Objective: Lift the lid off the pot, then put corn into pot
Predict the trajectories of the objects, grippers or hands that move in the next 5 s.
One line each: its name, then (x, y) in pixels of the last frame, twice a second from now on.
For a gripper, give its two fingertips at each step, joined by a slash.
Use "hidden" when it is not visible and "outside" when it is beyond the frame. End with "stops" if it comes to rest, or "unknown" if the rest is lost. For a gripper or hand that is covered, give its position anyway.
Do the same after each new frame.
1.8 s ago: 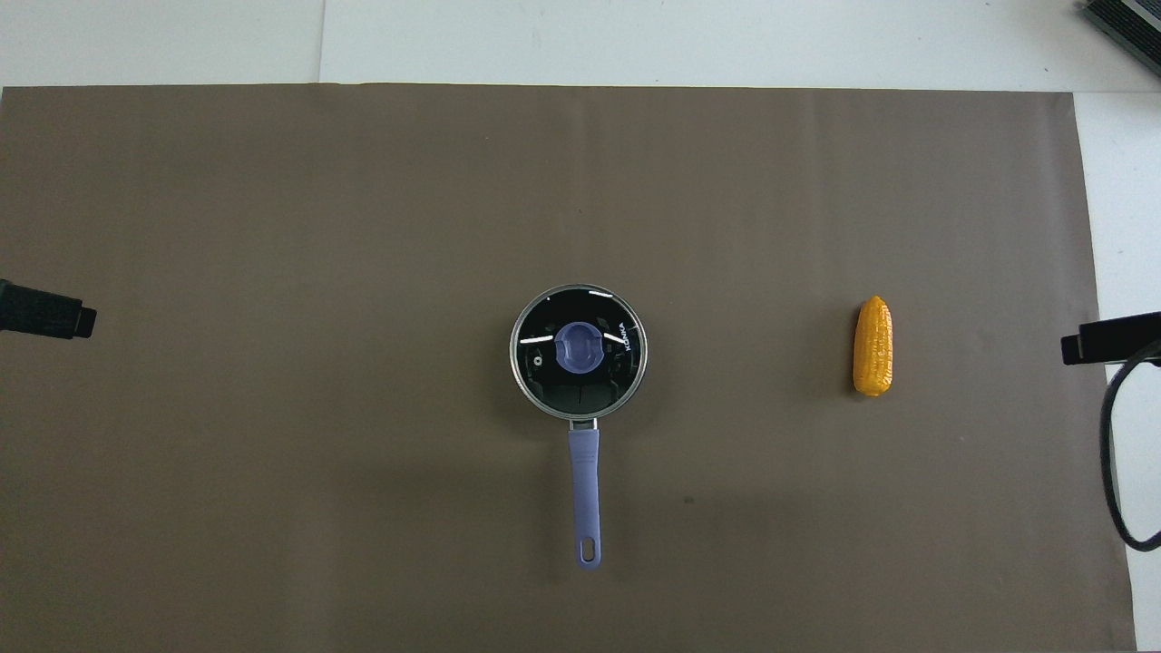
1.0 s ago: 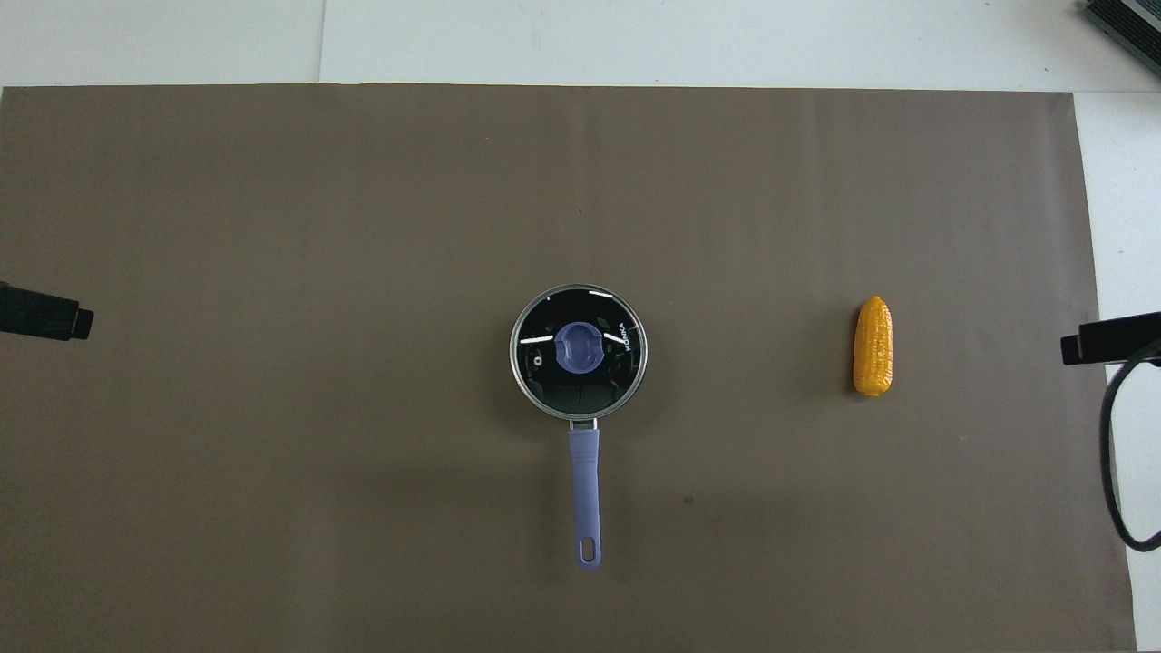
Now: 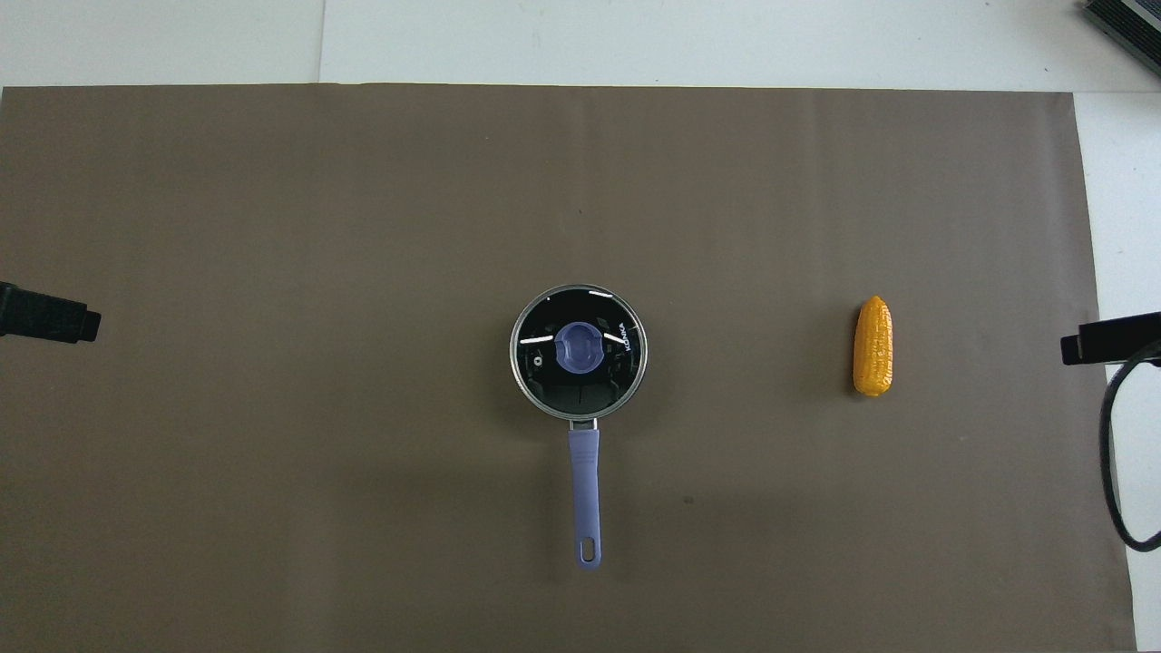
robot's left gripper: (80, 324)/outside (92, 304)/outside (187, 281)/(74, 258) (356, 278)/(254, 262) (493, 297)/(401, 289) (579, 327)/(497, 323) (610, 332)/(536, 330) (612, 338)/(540, 340) (615, 341)/(545, 344) (604, 339)/(553, 342) (599, 339)/(555, 342)
robot's right gripper: outside/(1073, 350) outside/(1073, 350) outside/(1073, 350) outside/(1073, 350) outside/(1073, 350) outside/(1073, 350) outside/(1076, 350) outside/(1091, 335) (1031, 267)/(944, 267) (930, 274)/(861, 272) (913, 325)/(847, 323)

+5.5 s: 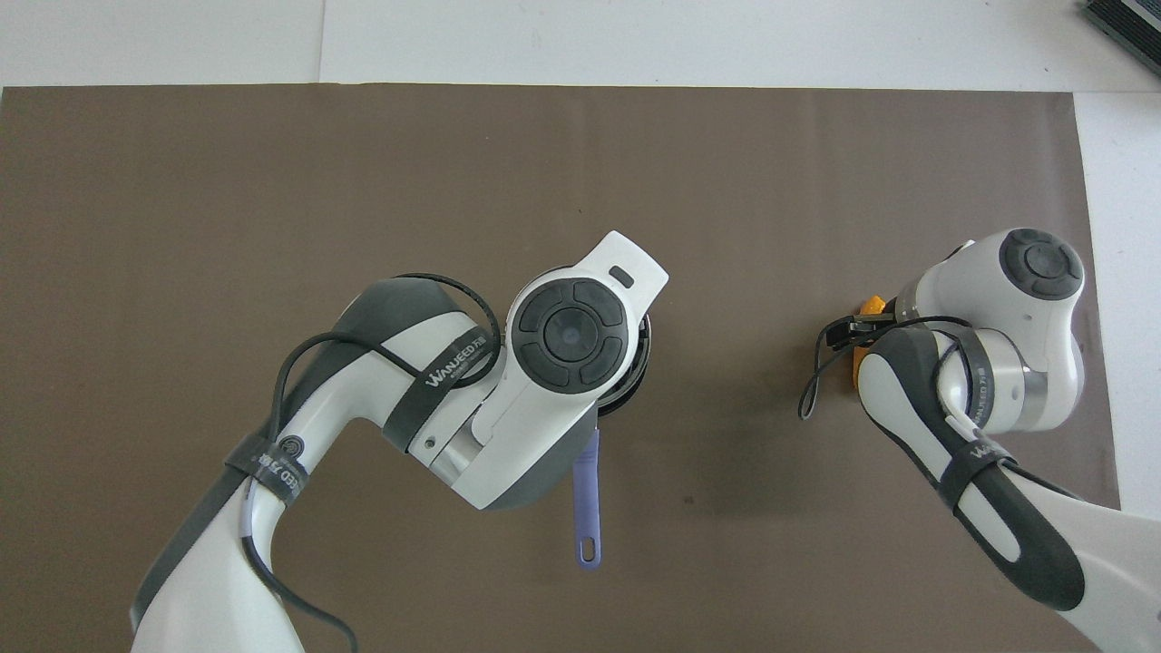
glass lid with blue knob: (577, 339) (563, 329) (465, 301) (338, 269) (289, 292) (257, 310) (240, 316) stops
yellow corn cob: (873, 346) (873, 346) (873, 346) (878, 331) (884, 305) (817, 295) (665, 312) (596, 333) (589, 360) (587, 364) (582, 356)
robot's left gripper: (599, 324)/(553, 328) (585, 315)/(537, 320) (484, 287)/(433, 288) (354, 258)/(303, 254) (270, 268)/(222, 260) (283, 308)/(240, 298) (249, 309)/(209, 297) (234, 314)/(196, 302) (242, 312)/(189, 294) (217, 278)/(146, 260) (140, 278)/(46, 259)
robot's right gripper: (899, 344)/(837, 342) (895, 339)/(839, 338) (889, 345)/(847, 345) (887, 331)/(860, 331) (929, 298)/(898, 295) (839, 305)/(807, 296) (664, 304)/(637, 286) (610, 345)/(585, 330) (604, 360)/(575, 359) (599, 366)/(571, 366) (595, 355)/(568, 357)

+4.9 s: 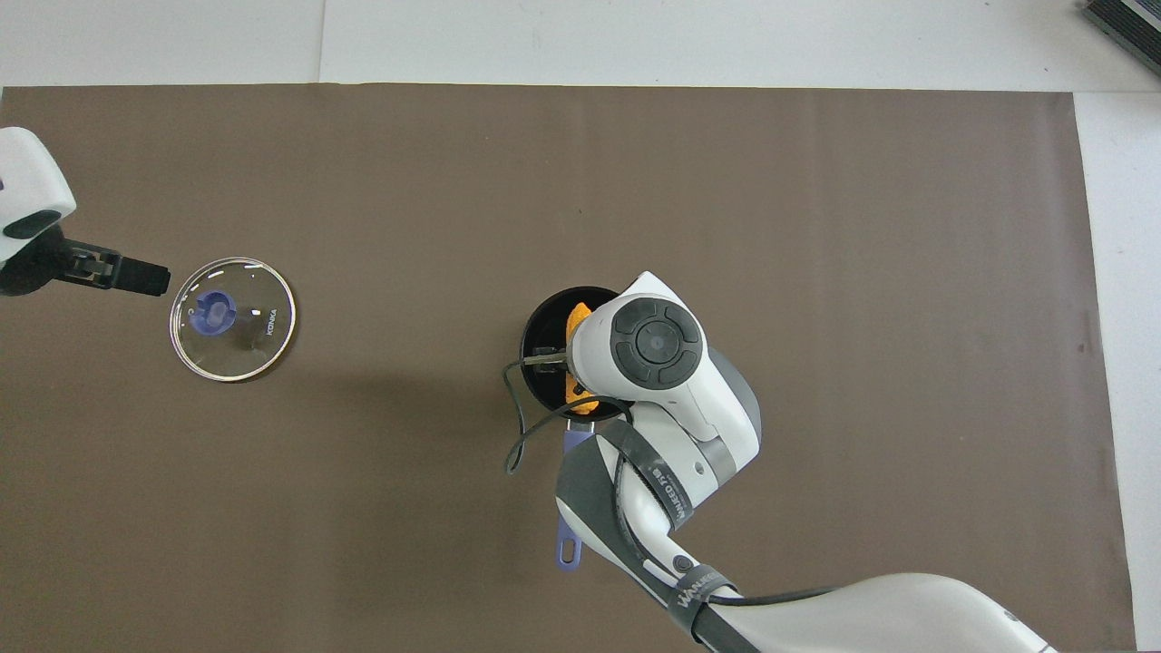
robot's left gripper: (159, 279)/(71, 260) (85, 297)/outside (69, 304)/outside (64, 304)/outside (69, 305)/outside (61, 307)/outside (64, 301)/outside (65, 305)/outside (56, 321)/outside stops
robot's right gripper: (595, 359)/(567, 360) (596, 349)/(569, 350) (611, 340)/(547, 343) (708, 312)/(632, 307) (876, 306)/(790, 295) (1009, 317)/(907, 302) (1153, 315)/(1044, 306) (1159, 315)/(1051, 306) (1143, 349)/(1040, 348) (1148, 358)/(1044, 360) outside/(1077, 367)

